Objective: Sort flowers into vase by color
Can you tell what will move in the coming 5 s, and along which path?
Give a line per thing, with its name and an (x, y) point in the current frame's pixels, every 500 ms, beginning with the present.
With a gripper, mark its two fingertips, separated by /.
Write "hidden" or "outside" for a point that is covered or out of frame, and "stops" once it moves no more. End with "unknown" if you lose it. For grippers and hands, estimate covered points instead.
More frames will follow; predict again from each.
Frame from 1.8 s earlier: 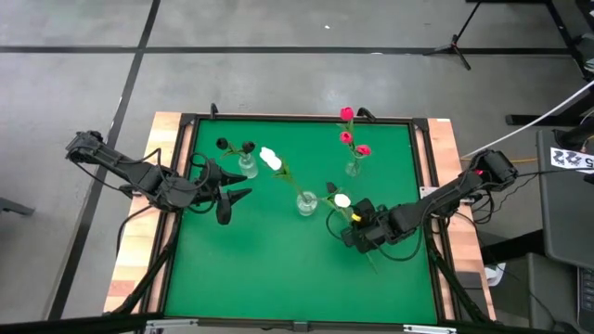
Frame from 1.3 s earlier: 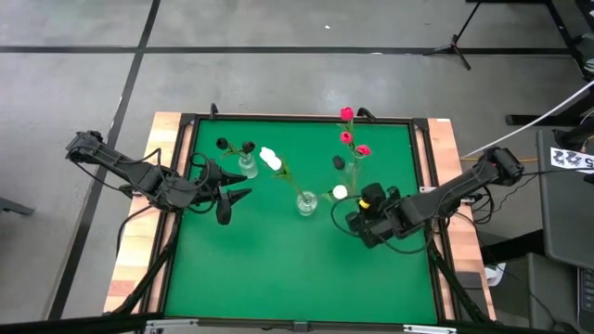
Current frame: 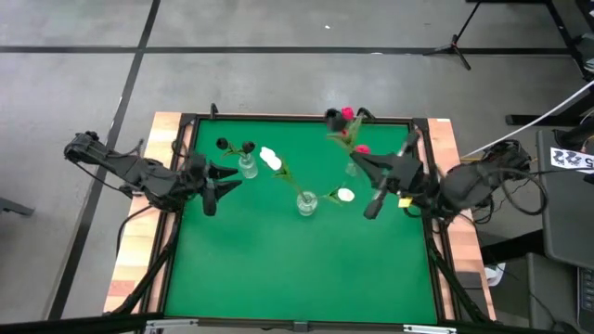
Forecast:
black tulip with green stem: (345, 141) (286, 156) (243, 158) (224, 143) (224, 139) (226, 127) (229, 118) (226, 131) (226, 135) (228, 129) (229, 117)
robot's left gripper: (239, 172)/(242, 182) (225, 160)/(227, 170) (194, 132)/(192, 142) (187, 127)/(184, 136) (187, 126)/(185, 136) (187, 125)/(185, 135) (187, 124)/(185, 134) stops
robot's right gripper: (351, 154)/(351, 154) (279, 170)/(279, 170) (242, 171)/(242, 171) (226, 154)/(226, 154) (227, 156)/(227, 156) (232, 132)/(232, 132) (236, 116)/(236, 116) (231, 133)/(231, 133) (227, 138)/(227, 138) (232, 127)/(232, 127) (233, 117)/(233, 117)

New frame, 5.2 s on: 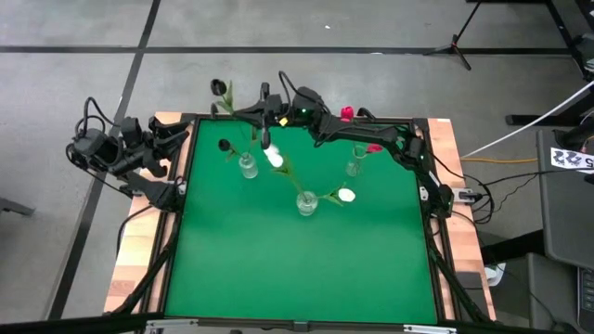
black tulip with green stem: (230, 110) (232, 106) (235, 100) (238, 89) (236, 96) (236, 92) (240, 87) (243, 91) (239, 113) (234, 132) (235, 133)
robot's right gripper: (233, 114)/(233, 114) (231, 122)/(231, 122) (236, 105)/(236, 105) (241, 96)/(241, 96) (241, 106)/(241, 106) (241, 96)/(241, 96) (243, 92)/(243, 92) (248, 100)/(248, 100) (243, 125)/(243, 125) (239, 132)/(239, 132) (244, 136)/(244, 136)

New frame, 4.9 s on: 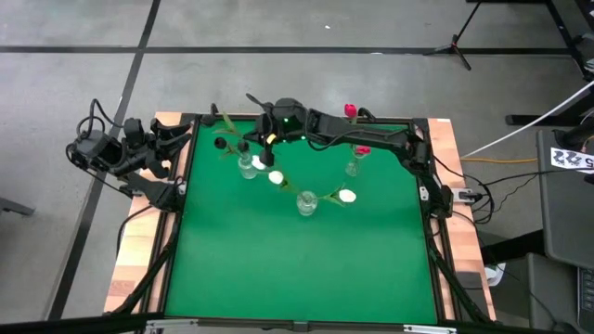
black tulip with green stem: (235, 134) (238, 129) (241, 124) (241, 120) (233, 122) (227, 118) (227, 118) (226, 121) (226, 121) stops
robot's right gripper: (244, 138)/(244, 138) (244, 123)/(244, 123) (248, 120)/(248, 120) (255, 124)/(255, 124) (238, 126)/(238, 126) (232, 124)/(232, 124) (230, 123)/(230, 123) (230, 123)/(230, 123) (230, 125)/(230, 125) (230, 125)/(230, 125) (228, 131)/(228, 131)

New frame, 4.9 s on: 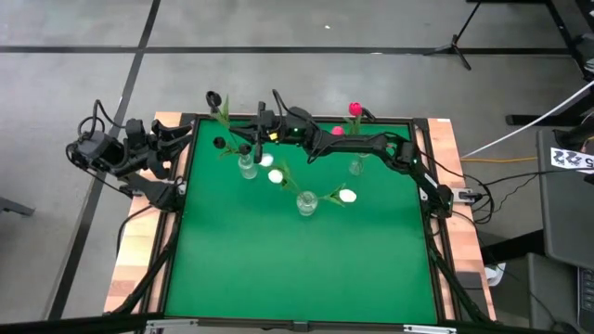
black tulip with green stem: (226, 124) (226, 130) (228, 132) (230, 134) (236, 131) (242, 129) (243, 132) stops
robot's left gripper: (192, 128)/(193, 137) (192, 128)/(193, 137) (192, 128)/(193, 137) (192, 128)/(193, 137) (192, 128)/(193, 137) (192, 128)/(193, 137) (192, 128)/(193, 137) (192, 127)/(192, 136) (178, 115)/(176, 122) (159, 100)/(157, 108) (153, 96)/(151, 104)
robot's right gripper: (229, 129)/(229, 129) (229, 134)/(229, 134) (230, 135)/(230, 135) (230, 138)/(232, 133) (230, 135)/(232, 126) (234, 121)/(236, 111) (235, 129)/(236, 119) (249, 116)/(247, 103) (307, 110)/(300, 94) (373, 107)/(364, 90) (415, 130)/(411, 113)

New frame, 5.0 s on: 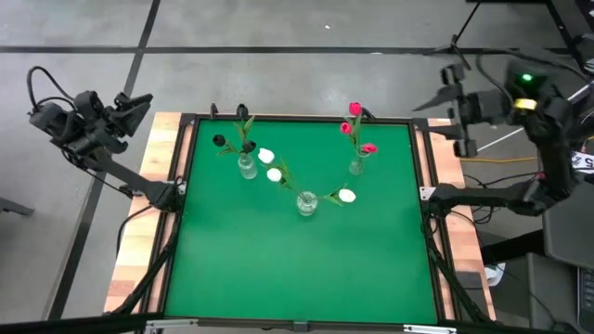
robot's left gripper: (153, 96)/(151, 104) (160, 103)/(158, 112) (174, 130)/(170, 138) (185, 145)/(181, 156) (187, 146)/(184, 156) (179, 144)/(174, 154) (204, 164)/(202, 175) (222, 190)/(218, 200) (224, 219)/(217, 227) (209, 229)/(197, 239) (221, 220)/(212, 232)
robot's right gripper: (415, 130)/(411, 113) (448, 136)/(449, 118) (418, 159)/(418, 143) (407, 178)/(406, 164) (404, 190)/(404, 175) (433, 177)/(435, 162) (422, 178)/(423, 164) (414, 189)/(414, 175) (400, 203)/(398, 190) (398, 205)/(396, 191) (389, 212)/(386, 199)

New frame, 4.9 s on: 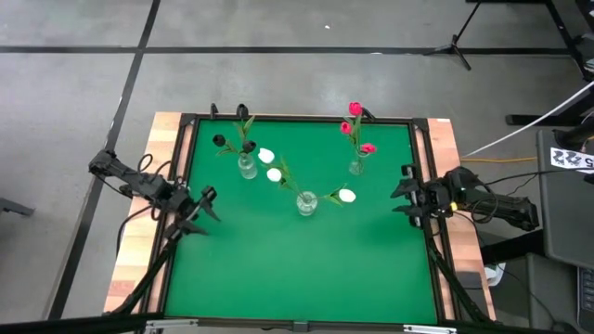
robot's right gripper: (393, 211)/(390, 198) (381, 216)/(378, 205) (370, 189)/(371, 178) (371, 199)/(370, 188) stops

